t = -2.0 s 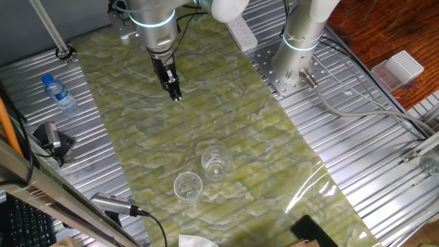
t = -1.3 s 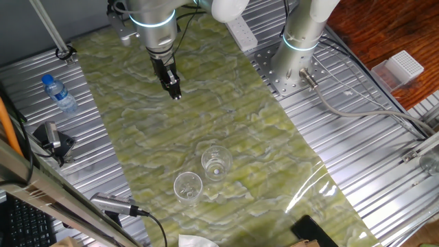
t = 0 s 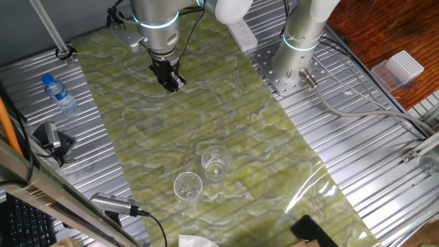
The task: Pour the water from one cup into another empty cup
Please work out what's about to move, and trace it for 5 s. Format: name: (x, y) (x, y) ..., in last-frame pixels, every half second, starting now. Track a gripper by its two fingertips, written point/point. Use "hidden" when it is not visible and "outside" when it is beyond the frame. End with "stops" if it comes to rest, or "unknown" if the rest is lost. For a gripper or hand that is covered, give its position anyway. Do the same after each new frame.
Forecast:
gripper: (171, 93)/(171, 93) (171, 94)/(171, 94) (173, 93)/(173, 93) (172, 95)/(172, 95) (172, 97)/(171, 96) (174, 99)/(169, 98) (179, 103)/(163, 102) (177, 104)/(165, 101) (174, 104)/(167, 102) (176, 104)/(165, 102) (180, 104)/(163, 103)

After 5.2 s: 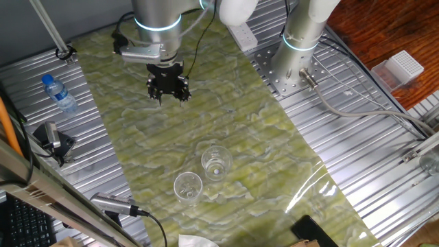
gripper: (180, 106)/(162, 105) (182, 115)/(169, 117) (197, 127)/(182, 129) (209, 132)/(190, 135) (215, 131)/(197, 135) (219, 135)/(201, 138) (220, 138)/(203, 141) (218, 143)/(206, 145) (219, 144)/(207, 146) stops

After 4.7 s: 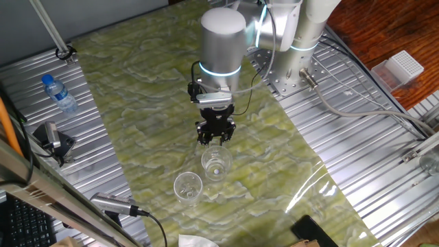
clear plastic measuring cup with handle: (216, 163) (218, 163) (218, 163) (218, 163) (218, 163) (215, 164) (215, 162) (214, 156) (213, 150) (212, 146) (210, 143)
gripper: (221, 146)/(209, 148) (218, 146)/(212, 147) (216, 147)/(212, 148) (217, 149)/(211, 150) (217, 149)/(212, 149) (214, 150)/(210, 150) (213, 147)/(208, 147) (213, 139)/(208, 139) (211, 135)/(206, 136) (210, 130)/(206, 131) (209, 128)/(205, 128)

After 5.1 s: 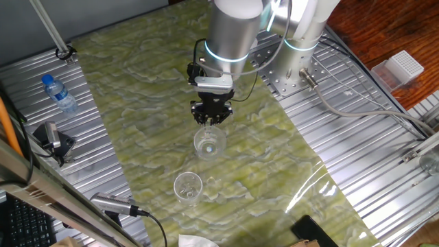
clear plastic measuring cup with handle: (210, 142) (209, 141) (203, 141) (196, 141) (191, 141) (185, 140) (182, 141) (184, 146) (185, 150) (186, 151) (187, 153)
gripper: (210, 127)/(205, 127) (209, 125)/(205, 125) (205, 125)/(200, 124) (197, 121)/(192, 121) (189, 120)/(184, 119) (187, 120)/(182, 119) (187, 120)/(182, 120) (189, 125)/(184, 125) (190, 127)/(185, 127) stops

